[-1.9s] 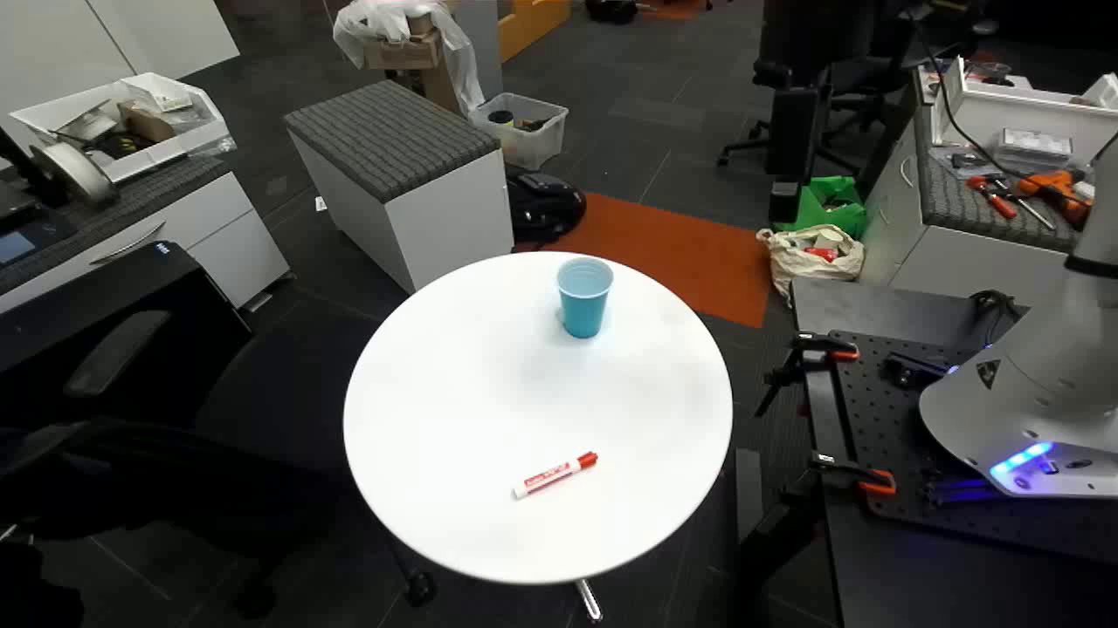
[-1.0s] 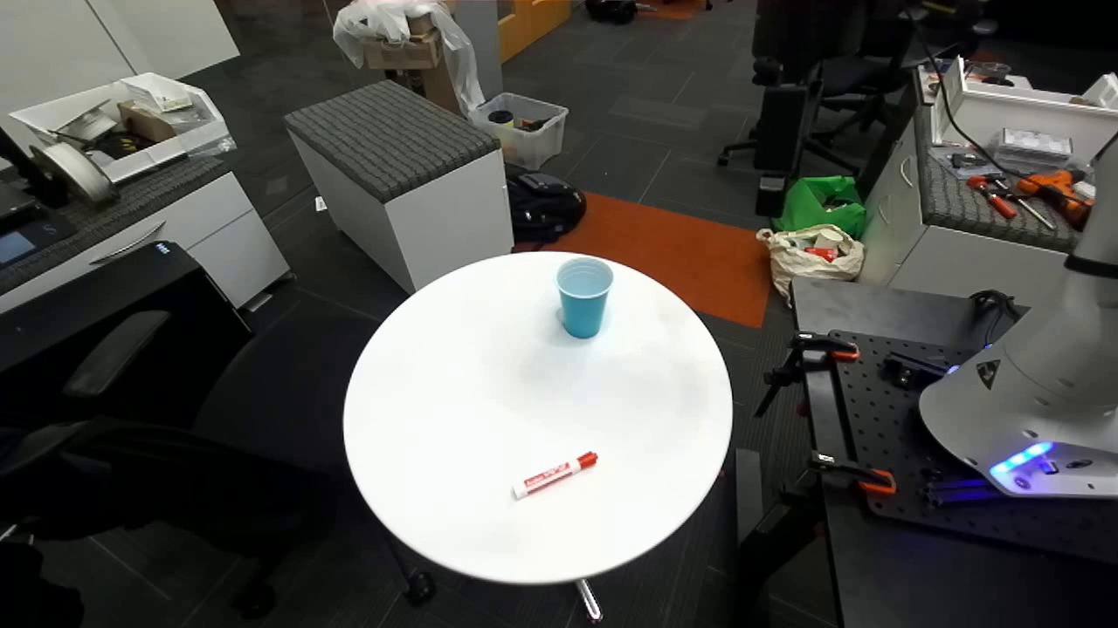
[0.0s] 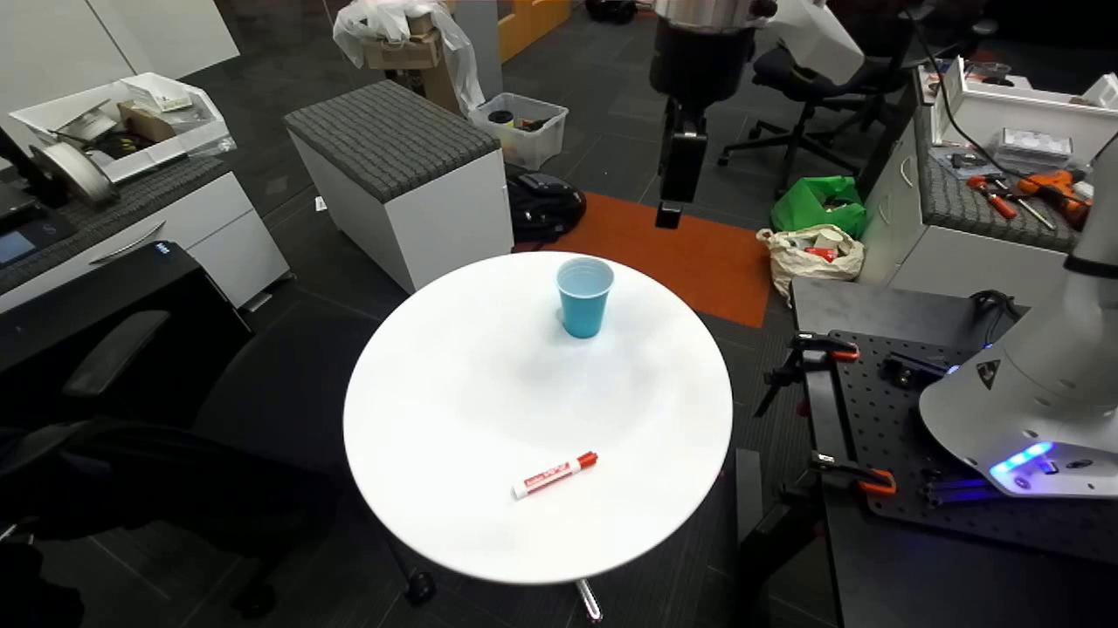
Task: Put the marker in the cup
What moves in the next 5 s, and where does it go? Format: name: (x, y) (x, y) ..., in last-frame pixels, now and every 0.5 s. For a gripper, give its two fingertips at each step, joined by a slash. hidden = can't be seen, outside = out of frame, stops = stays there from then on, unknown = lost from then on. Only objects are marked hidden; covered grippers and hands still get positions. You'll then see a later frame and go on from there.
gripper: (664, 176)/(664, 223) (623, 215)/(642, 266) (614, 234)/(640, 283) (617, 230)/(646, 278) (607, 278)/(648, 325) (567, 328)/(607, 379) (543, 360)/(579, 409) (540, 387)/(574, 436) (542, 391)/(577, 441) (548, 412)/(586, 462) (556, 425)/(593, 473)

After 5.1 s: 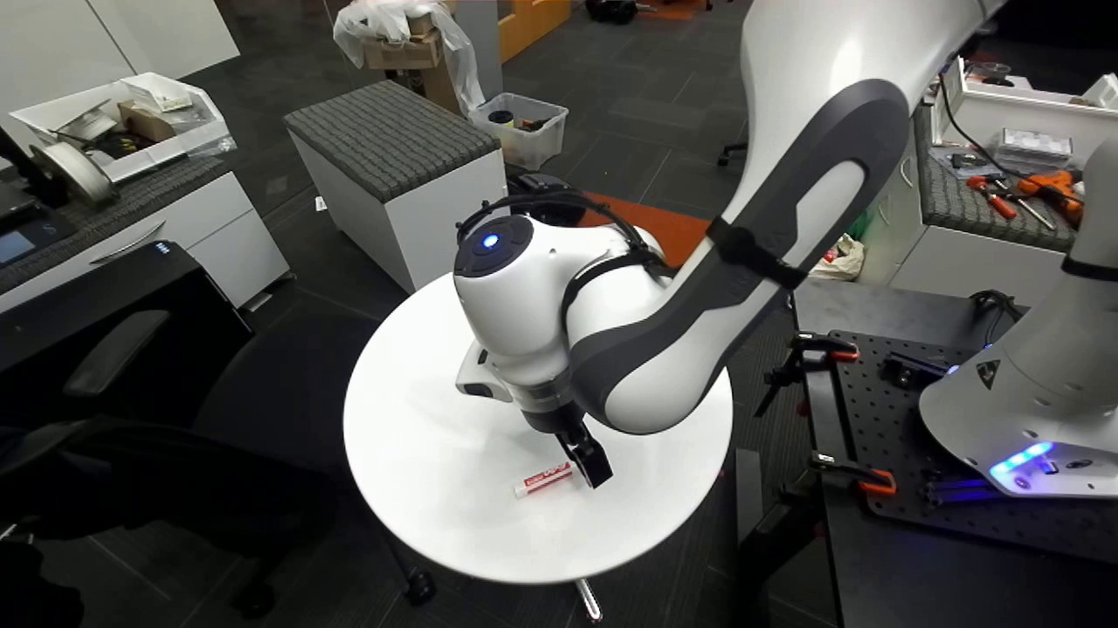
red and white marker: (556, 475) (556, 475) (556, 475) (552, 468) (549, 460) (539, 444) (527, 426) (558, 374) (608, 304) (632, 266) (651, 232)
gripper: (556, 429)/(593, 477) (546, 436)/(582, 482) (539, 441)/(574, 486) (537, 449)/(557, 477) (539, 456)/(546, 466) (525, 454)/(530, 465) (514, 427)/(518, 440) (547, 373)/(548, 386) (599, 302)/(599, 315) (650, 258)/(650, 271) (683, 225)/(684, 237)

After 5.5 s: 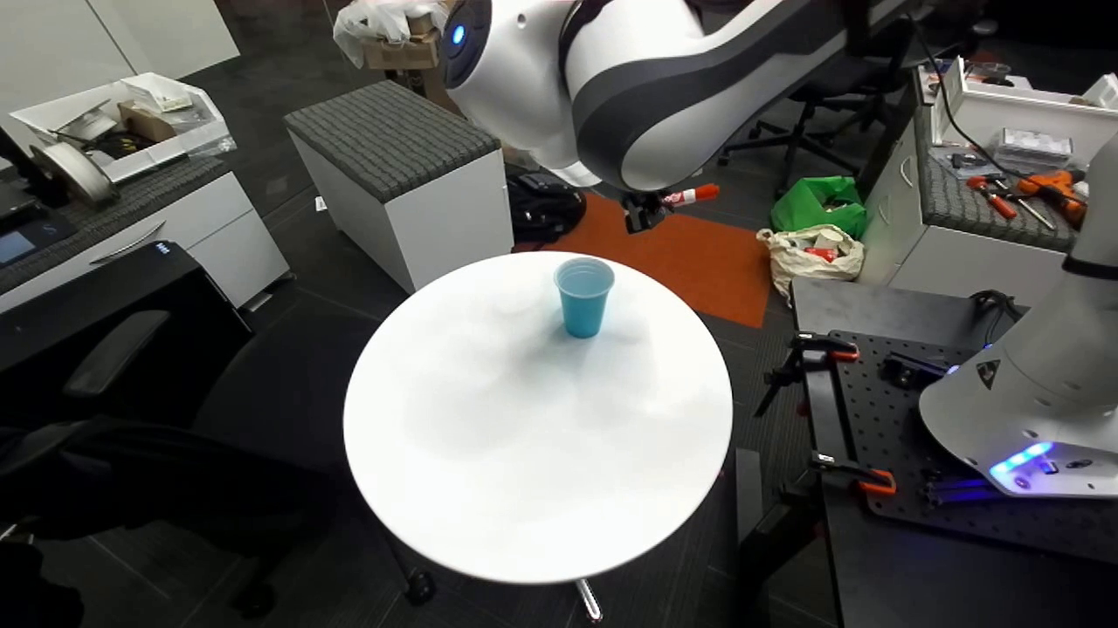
gripper: (662, 200)/(664, 213) (636, 202)/(637, 215) (637, 207)/(641, 219) (631, 227)/(637, 238) (618, 243)/(625, 252) (613, 244)/(620, 253) (609, 242)/(615, 251) (607, 251)/(614, 259) (601, 256)/(611, 270) (587, 247)/(612, 284) (581, 235)/(607, 277)

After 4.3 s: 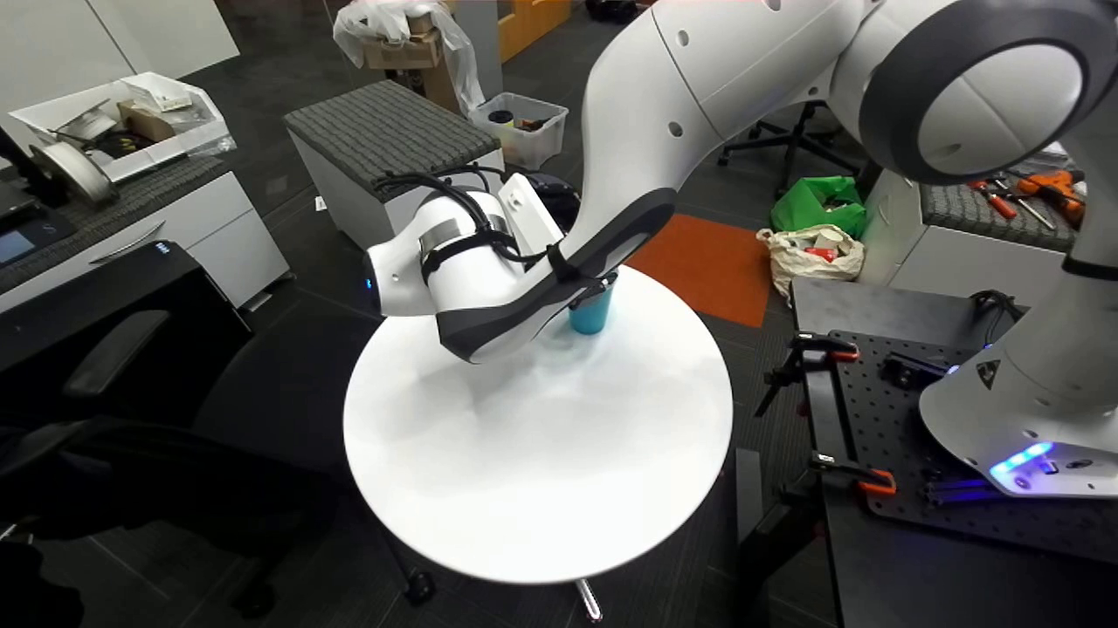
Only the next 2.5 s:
gripper: (593, 252)/(612, 278) (585, 242)/(612, 283) (573, 218)/(597, 266) (562, 220)/(572, 274) (547, 239)/(547, 294) (542, 247)/(538, 302)

